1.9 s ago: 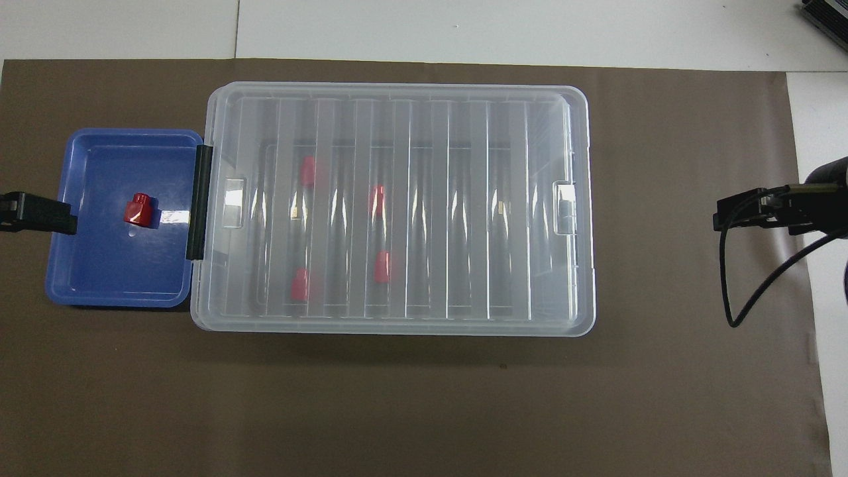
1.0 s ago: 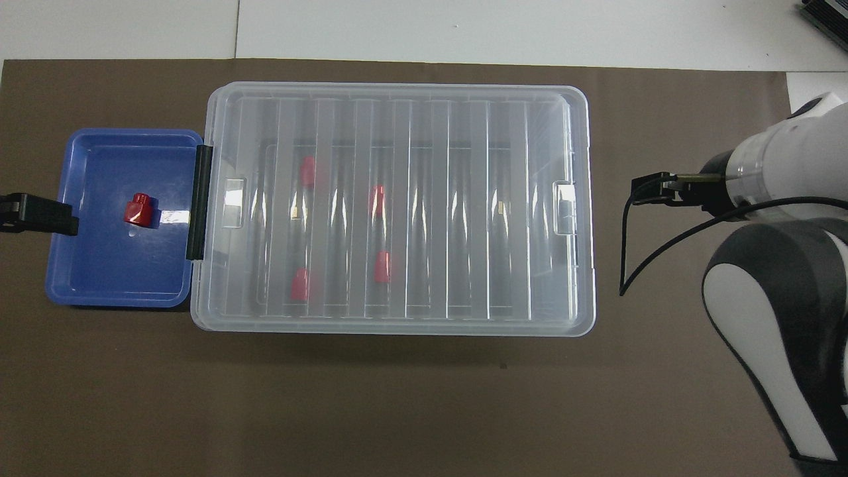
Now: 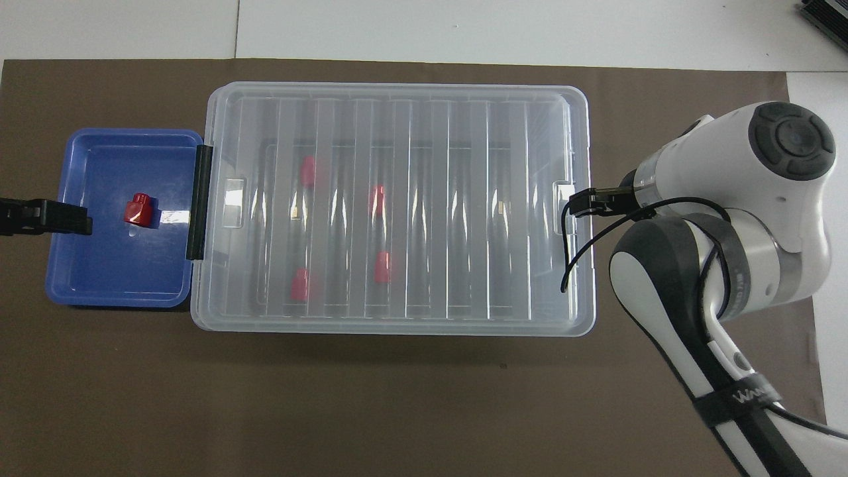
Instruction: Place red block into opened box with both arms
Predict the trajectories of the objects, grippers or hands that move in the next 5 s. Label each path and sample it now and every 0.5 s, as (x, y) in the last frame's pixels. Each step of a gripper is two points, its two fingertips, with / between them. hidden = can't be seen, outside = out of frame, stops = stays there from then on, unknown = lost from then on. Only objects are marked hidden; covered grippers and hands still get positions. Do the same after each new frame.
clear plastic lid: (396, 208) (402, 208) (429, 208) (444, 208) (469, 208) (477, 208) (491, 208) (502, 208) (516, 208) (529, 208) (533, 208)
red block: (138, 211) (138, 211) (138, 211) (138, 211) (138, 211) (138, 211) (136, 210) (124, 202) (146, 188) (216, 179) (269, 191)
robot's left gripper: (81, 225)/(6, 226) (87, 218)/(15, 217) (70, 206)/(0, 202) (103, 195)/(45, 189) (138, 205)/(88, 200) (149, 206)/(104, 202) (139, 207)/(122, 205) (127, 196)/(108, 196) (122, 173)/(99, 177) (232, 160)/(210, 167) (269, 182)/(250, 187)
robot's right gripper: (636, 210)/(581, 210) (641, 212)/(586, 213) (664, 207)/(607, 210) (688, 204)/(630, 207) (706, 204)/(646, 208) (720, 203)/(659, 207) (731, 203)/(669, 206) (746, 205)/(684, 207) (756, 208)/(693, 209) (774, 209)/(709, 209) (778, 208)/(712, 208)

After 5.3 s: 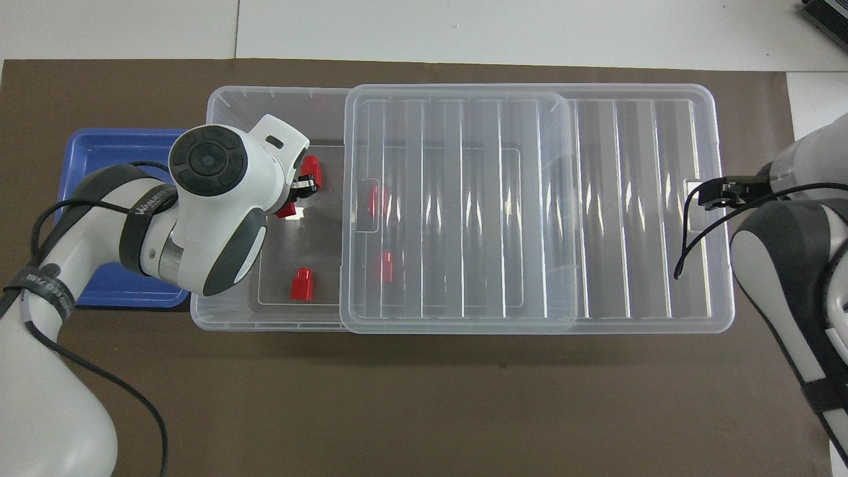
red block: (285, 203) (301, 213) stops
robot's left gripper: (290, 194)/(271, 198) (304, 203)/(287, 207) (307, 212)/(290, 215) (307, 212)/(291, 215) (307, 212)/(290, 216) (315, 210)/(281, 217) (305, 200)/(254, 211) (272, 193)/(215, 210) (154, 185)/(81, 196) (86, 207)/(6, 213) (25, 220)/outside
robot's right gripper: (778, 207)/(712, 203) (847, 218)/(778, 215) (843, 218)/(774, 210) (786, 216)/(715, 210) (788, 217)/(718, 211) (793, 226)/(722, 219) (801, 229)/(730, 221) (802, 227)/(730, 222) (812, 220)/(752, 218) (798, 198)/(795, 198) (777, 188)/(776, 188)

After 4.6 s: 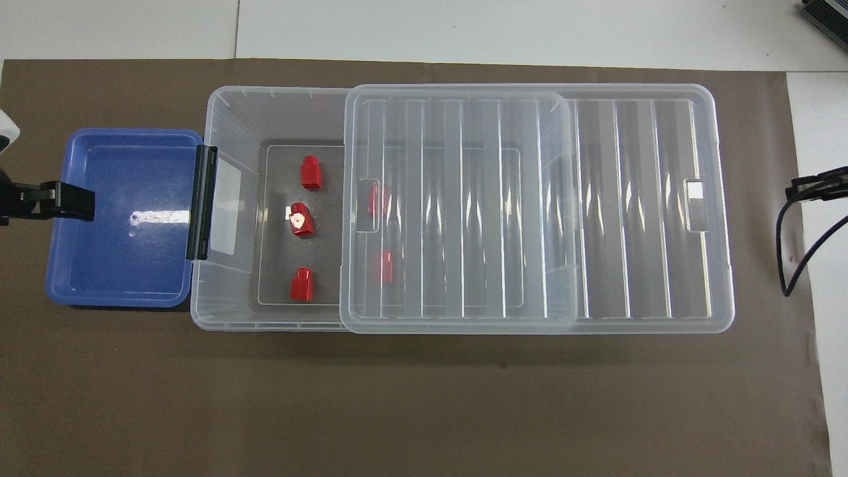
clear plastic lid: (533, 208) (533, 208) (533, 208) (522, 208) (507, 208) (471, 208) (434, 208) (418, 208) (410, 208) (403, 208) (399, 208)
robot's left gripper: (82, 211)/(2, 215) (41, 218)/outside (70, 211)/outside (69, 194)/outside (81, 194)/(10, 191) (82, 196)/(11, 193) (84, 198)/(14, 197) (123, 194)/(53, 195) (116, 195)/(45, 195) stops
robot's right gripper: (794, 194)/(794, 194) (768, 189)/(767, 189) (731, 188)/(731, 188) (711, 186)/(710, 186) (688, 184)/(687, 184) (655, 185)/(655, 185) (622, 188)/(622, 188) (607, 188)/(607, 188) (600, 189)/(600, 189) (595, 190)/(594, 190) (602, 188)/(602, 188)

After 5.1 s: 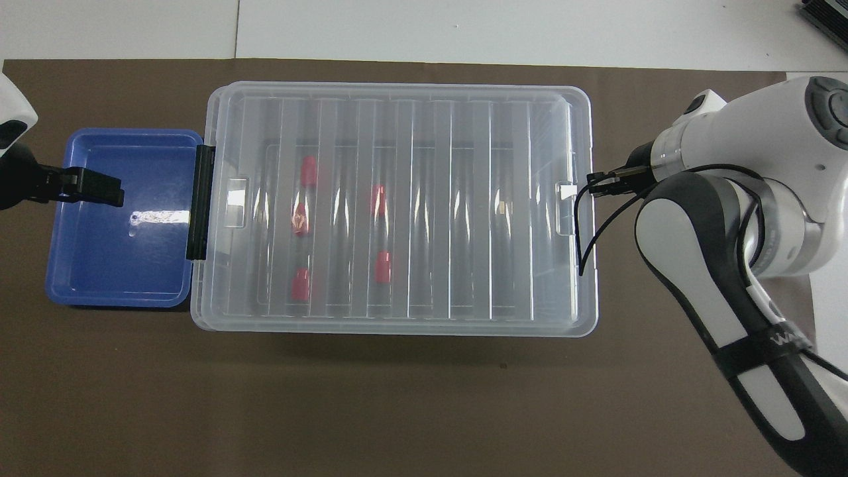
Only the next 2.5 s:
robot's right gripper: (608, 186)/(608, 186) (678, 185)/(678, 185) (750, 209)/(705, 210) (785, 226)/(713, 224) stops

